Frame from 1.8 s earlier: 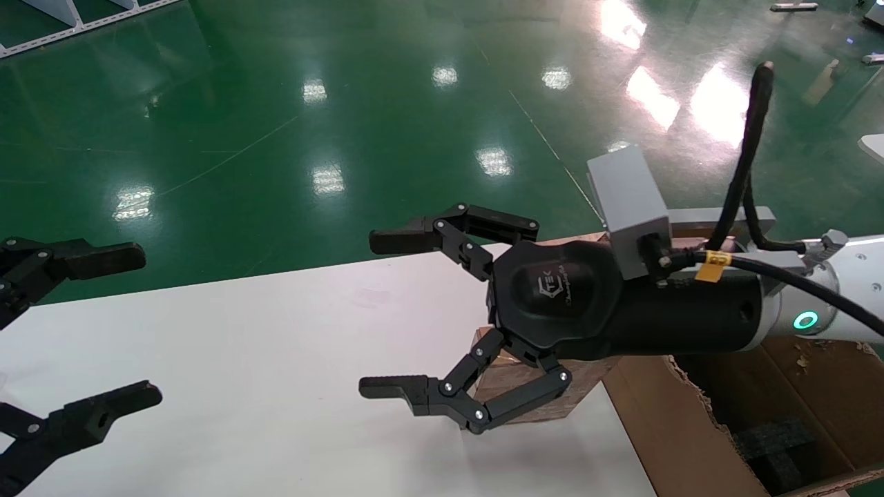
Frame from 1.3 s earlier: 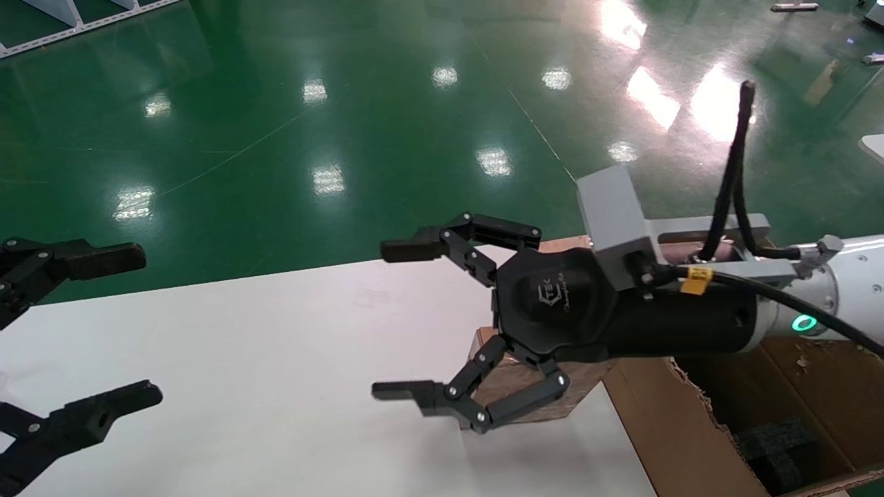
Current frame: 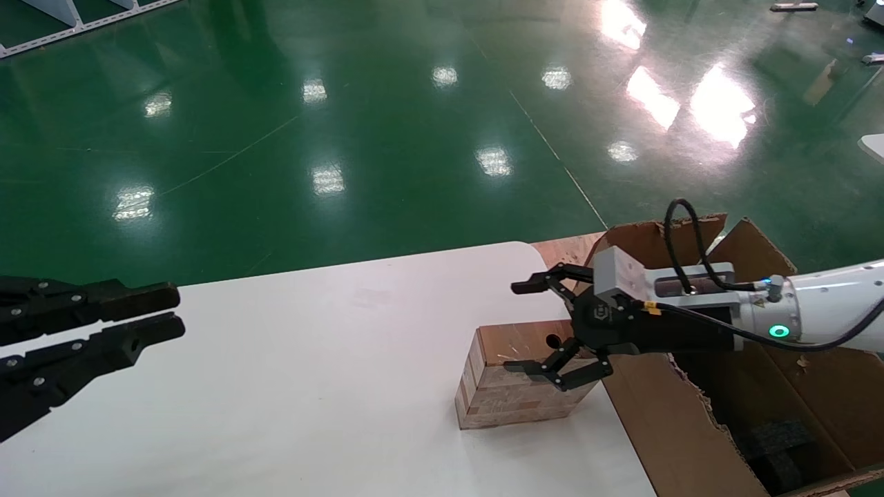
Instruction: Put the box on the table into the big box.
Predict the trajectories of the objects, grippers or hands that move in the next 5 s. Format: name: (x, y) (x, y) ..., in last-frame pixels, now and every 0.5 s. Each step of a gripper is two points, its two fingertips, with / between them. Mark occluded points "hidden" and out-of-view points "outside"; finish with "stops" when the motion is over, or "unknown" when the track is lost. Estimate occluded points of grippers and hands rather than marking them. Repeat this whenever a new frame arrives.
small brown cardboard box with a hole: (533, 374) (533, 374) (533, 374) (533, 374) (533, 374) (533, 374) (533, 375) (537, 377) (545, 324) (683, 252) (791, 296)
robot's left gripper: (89, 332)/(85, 296) (90, 318)/(89, 309) (90, 316)/(89, 311) (90, 316)/(89, 311) (90, 316)/(89, 310) (90, 317)/(89, 310) (89, 329)/(86, 299) (80, 358)/(71, 278) (64, 381)/(54, 266) (60, 387)/(50, 263) (60, 387)/(50, 263)
robot's right gripper: (503, 360)/(508, 297) (524, 377)/(528, 314) (530, 387)/(533, 323) (532, 386)/(534, 323) (533, 388)/(535, 325) (534, 387)/(535, 325) (532, 386)/(534, 327) (526, 377)/(528, 337) (522, 340)/(523, 312) (665, 200)/(675, 176) (774, 258)/(789, 243)

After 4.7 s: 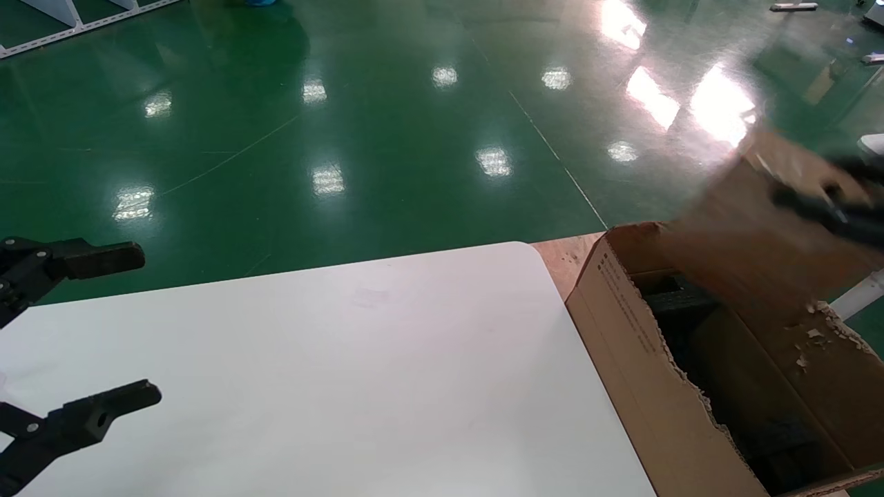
small brown cardboard box with a hole: (773, 229) (792, 321) (775, 329) (782, 338) (789, 348) (790, 348) (789, 344) (786, 344) (784, 353) (782, 360) (784, 365)
robot's right gripper: (735, 214)/(749, 193) (771, 267)/(787, 254) (772, 286)/(789, 277) (793, 301)/(812, 294) (797, 307)/(816, 301) (798, 304)/(818, 299) (798, 292)/(818, 288) (792, 298)/(812, 293) (786, 312)/(806, 307) (782, 326)/(802, 322) (781, 335)/(800, 331)

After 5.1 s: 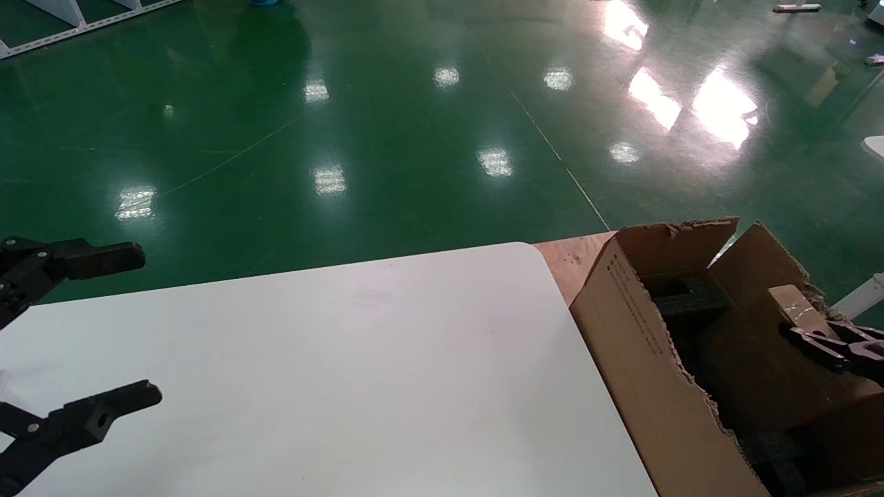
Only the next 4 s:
small brown cardboard box with a hole: (785, 366) (751, 358) (744, 368) (738, 378) (732, 387) stops
robot's right gripper: (780, 335)/(800, 331) (777, 339)/(800, 334) (771, 338)/(807, 330) (730, 287)/(771, 270) (676, 219)/(715, 187) (659, 209)/(698, 175) (584, 213)/(614, 178) (500, 225)/(523, 179) (434, 262)/(450, 195)

